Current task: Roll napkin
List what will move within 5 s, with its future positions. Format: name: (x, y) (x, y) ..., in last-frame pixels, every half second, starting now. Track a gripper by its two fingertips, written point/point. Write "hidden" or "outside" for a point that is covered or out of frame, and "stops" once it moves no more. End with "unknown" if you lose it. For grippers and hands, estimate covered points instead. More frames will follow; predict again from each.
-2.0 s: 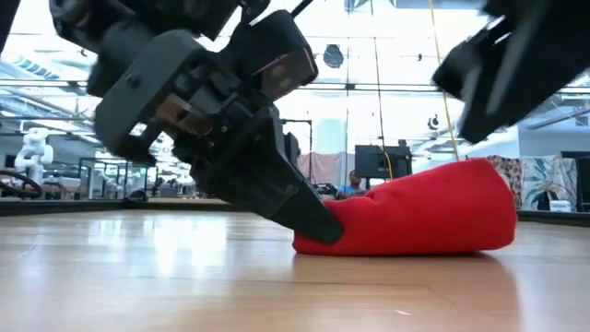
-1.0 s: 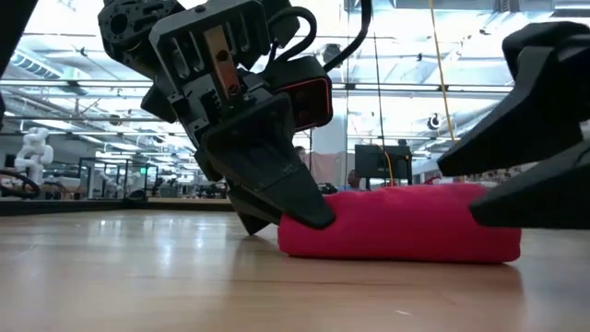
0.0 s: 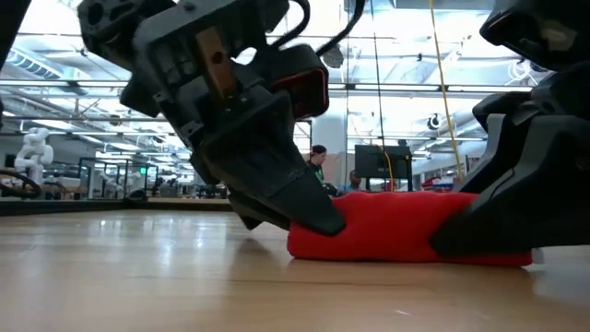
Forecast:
red cloth napkin: (408, 229) (404, 221) (411, 223) (418, 226) (428, 229) (442, 229) (443, 229) (435, 228) (427, 229) (423, 229) (420, 228)
robot's left gripper: (317, 268)/(316, 262) (312, 188)/(307, 171) (337, 151)/(321, 184) (337, 202)/(319, 239) (339, 221)/(325, 247) (342, 245)/(339, 248) (335, 245)/(331, 243) (336, 238)/(334, 233) stops
robot's right gripper: (442, 258)/(436, 244) (453, 262)/(450, 255) (465, 272)/(462, 267) (472, 280)/(469, 275) (472, 281)/(469, 275) (519, 249)/(490, 228) outside (499, 199)/(465, 170) (479, 236)/(454, 206) (477, 229)/(456, 198) (460, 265)/(448, 235)

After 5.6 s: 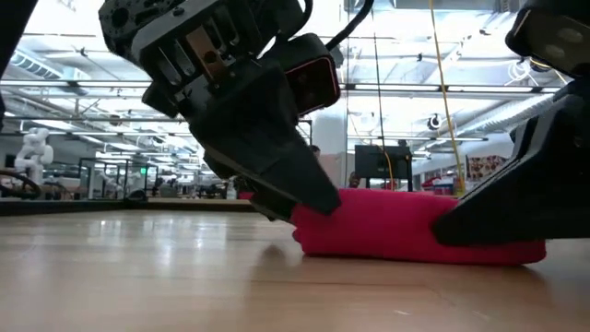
red cloth napkin: (417, 227) (415, 225) (409, 226) (403, 228) (405, 230) (416, 232) (426, 233) (421, 231) (413, 231) (410, 228) (412, 223)
robot's left gripper: (339, 243)/(326, 216) (297, 162)/(271, 156) (322, 175)/(316, 202) (323, 199)/(312, 233) (325, 232)/(322, 237) (335, 258)/(334, 256) (319, 258)/(316, 249) (312, 256)/(309, 246) (309, 258)/(305, 248) (309, 244)/(295, 223) (302, 182)/(273, 180)
robot's right gripper: (462, 277)/(461, 271) (464, 278)/(464, 275) (456, 279)/(456, 277) (447, 285)/(448, 284) (444, 267)/(444, 268) (582, 45)/(482, 90) outside/(511, 218) (482, 213)/(450, 177) (446, 270)/(435, 252) (454, 278)/(451, 275) (456, 281)/(456, 282)

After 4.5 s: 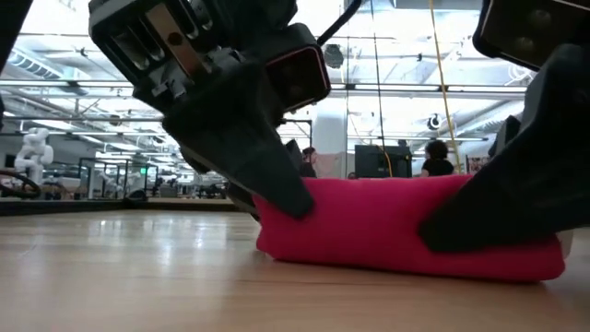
red cloth napkin: (410, 228) (412, 223) (416, 225) (421, 228) (425, 230) (432, 229) (448, 220) (452, 223) (452, 233) (452, 239) (444, 241)
robot's left gripper: (309, 244)/(295, 223) (302, 182)/(273, 180) (297, 153)/(273, 184) (324, 207)/(306, 245) (324, 199)/(299, 251) (333, 247)/(320, 269) (330, 272)/(322, 276) (327, 275)/(321, 273) (330, 272)/(324, 269) (341, 262)/(332, 261) (309, 246)/(275, 246)
robot's right gripper: (454, 278)/(451, 275) (456, 281)/(456, 282) (452, 272)/(452, 277) (451, 271)/(451, 276) (452, 271)/(452, 276) (450, 269)/(450, 274) outside/(514, 212) outside/(518, 145) (548, 216)/(485, 194) (565, 253)/(495, 223) outside/(498, 279)

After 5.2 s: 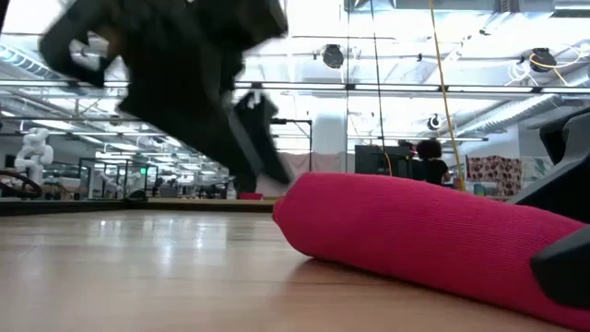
red cloth napkin: (441, 242) (441, 242) (444, 249) (444, 247) (440, 254) (428, 251) (425, 250) (422, 225) (419, 255) (418, 257) (414, 258)
robot's left gripper: (285, 191)/(251, 189) (397, 158)/(389, 155) (379, 244)/(378, 245) (373, 253)/(373, 254) (372, 255)/(372, 255) (373, 161)/(366, 156) (363, 211)/(361, 211) (354, 170)/(353, 169) (363, 237)/(362, 237) (361, 242)/(359, 242) (357, 216)/(355, 216)
robot's right gripper: outside/(499, 283) outside/(500, 285) outside/(503, 281) (519, 13)/(484, 76) (470, 224)/(469, 224) (473, 238)/(472, 238) (474, 236)/(474, 236) (421, 144)/(421, 144) (440, 197)/(438, 199) (421, 105)/(414, 122) (404, 249)/(404, 249)

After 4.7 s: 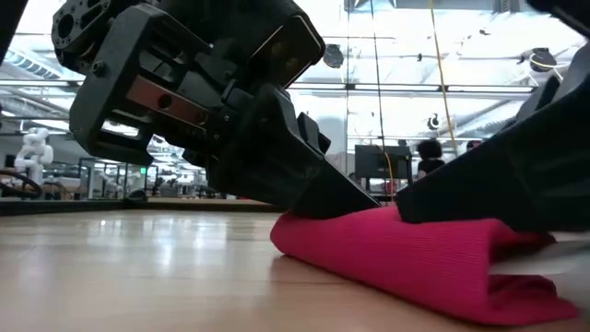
red cloth napkin: (416, 260) (412, 257) (409, 254) (409, 245) (392, 255) (388, 252) (378, 243) (370, 236) stops
robot's left gripper: (360, 243)/(359, 243) (356, 162)/(354, 162) (335, 185)/(333, 184) (332, 141)/(330, 140) (328, 222)/(326, 223) (340, 188)/(339, 188) (336, 225)/(335, 225) (335, 165)/(334, 164) (305, 27)/(304, 26) (295, 31)/(295, 30) (260, 95)/(260, 95)
robot's right gripper: (404, 218)/(403, 219) (403, 241)/(403, 241) (398, 206)/(398, 206) (384, 27)/(384, 27) (392, 223)/(392, 223) (392, 228)/(392, 228) (391, 222)/(391, 222) (385, 81)/(385, 81) outside (464, 26)/(464, 26) (455, 96)/(455, 96)

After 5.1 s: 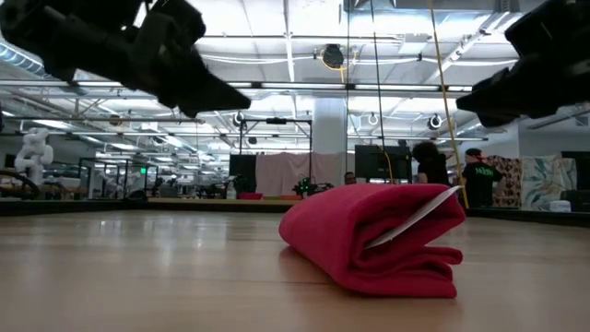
robot's left gripper: (252, 102)/(252, 102) (223, 105)/(223, 104) (197, 115)/(197, 115) (180, 121)/(180, 121) (175, 119)/(174, 119) (173, 115)/(172, 115) (168, 117)/(168, 116) (170, 112)/(170, 111) (170, 113)/(170, 113) (174, 112)/(174, 112) (166, 78)/(166, 78)
robot's right gripper: (457, 104)/(457, 104) (454, 107)/(454, 107) (454, 108)/(454, 108) (447, 92)/(447, 92) (441, 96)/(441, 96) (467, 89)/(467, 89) (484, 69)/(484, 69) (471, 78)/(471, 78) (469, 83)/(469, 83) stops

